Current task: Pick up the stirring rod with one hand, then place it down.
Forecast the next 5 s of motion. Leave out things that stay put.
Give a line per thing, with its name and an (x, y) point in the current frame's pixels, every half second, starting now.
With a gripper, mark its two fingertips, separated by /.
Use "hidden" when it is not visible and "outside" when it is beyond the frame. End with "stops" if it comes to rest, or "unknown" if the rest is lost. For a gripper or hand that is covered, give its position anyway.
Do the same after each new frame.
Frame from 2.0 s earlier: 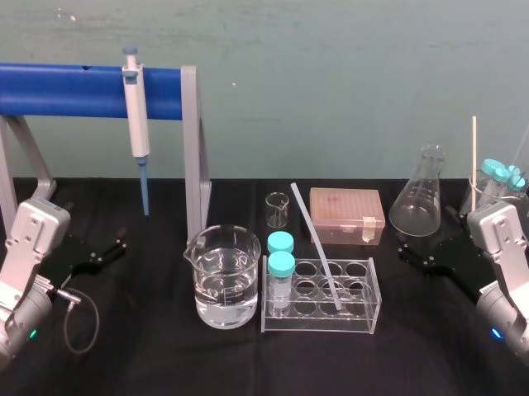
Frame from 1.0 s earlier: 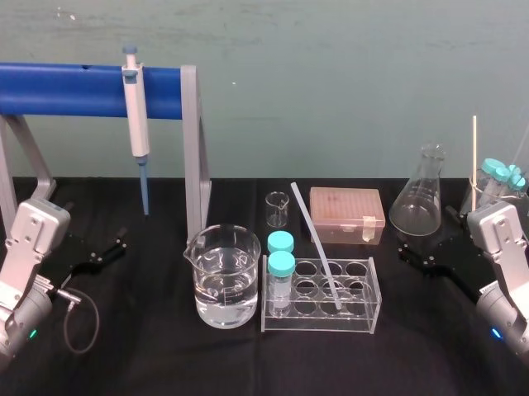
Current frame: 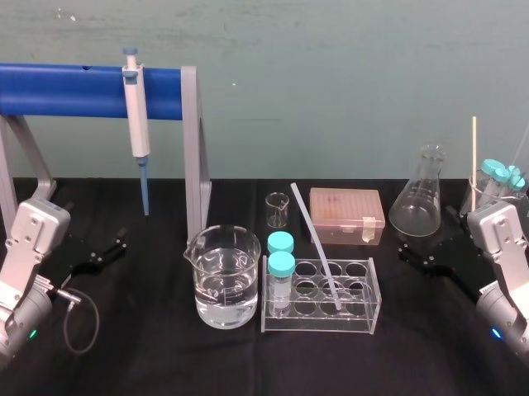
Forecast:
white stirring rod: (317, 246) (317, 246) (317, 246) (317, 246) (317, 246) (317, 246) (319, 245) (322, 243) (325, 241) (326, 220) (341, 193)
robot's right gripper: (398, 234)/(443, 211) (366, 204)/(407, 188) (300, 205)/(336, 186) (281, 207)/(316, 188) (283, 216)/(317, 197) (285, 216)/(319, 197) (291, 211)/(312, 200) (301, 207)/(306, 205) (303, 204)/(306, 202) (308, 186)/(311, 183) (328, 154)/(332, 152)

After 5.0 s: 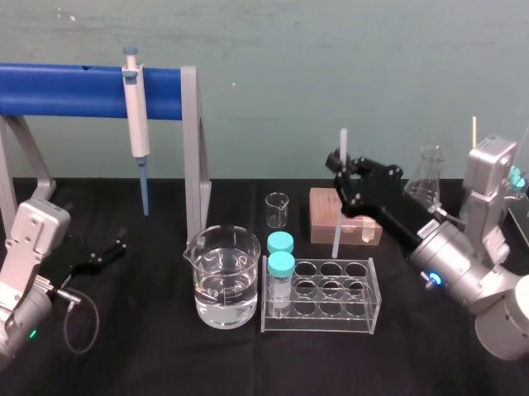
white stirring rod: (341, 193) (379, 146) (388, 145) (386, 147) (382, 149) (379, 151) stops
robot's right gripper: (328, 154)/(332, 152) (371, 105)/(375, 103) (379, 105)/(383, 103) (376, 107)/(381, 105) (373, 109)/(377, 107) (370, 111)/(374, 109) stops

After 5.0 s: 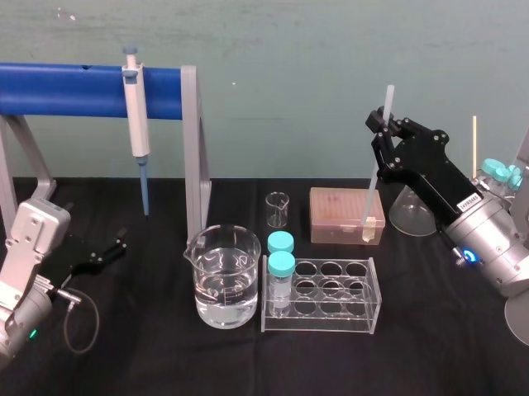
white stirring rod: (378, 154) (363, 174) (348, 194) (338, 208) (336, 213) (336, 222) (336, 232) (334, 237) (333, 241) (326, 242) (328, 238)
robot's right gripper: (368, 114)/(373, 112) (356, 126)/(360, 123) (331, 161)/(334, 159) (324, 172)/(328, 169) (321, 178)/(325, 175) (321, 189)/(324, 187) (322, 200)/(325, 198) (318, 208)/(322, 205) (318, 209)/(322, 206) (308, 212)/(326, 198) (300, 218)/(334, 193)

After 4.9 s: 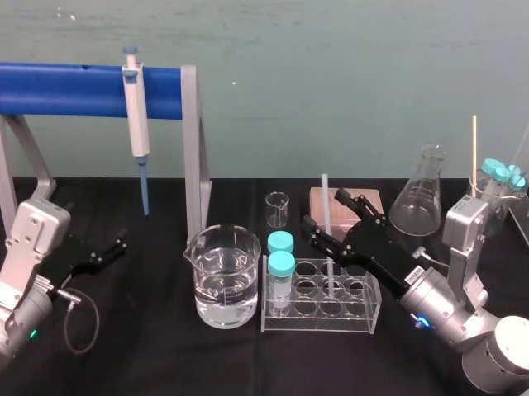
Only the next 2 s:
robot's right gripper: (301, 217)/(333, 193) (300, 219)/(335, 192) (367, 185)/(412, 174) (379, 228)/(424, 222) (378, 233)/(423, 226)

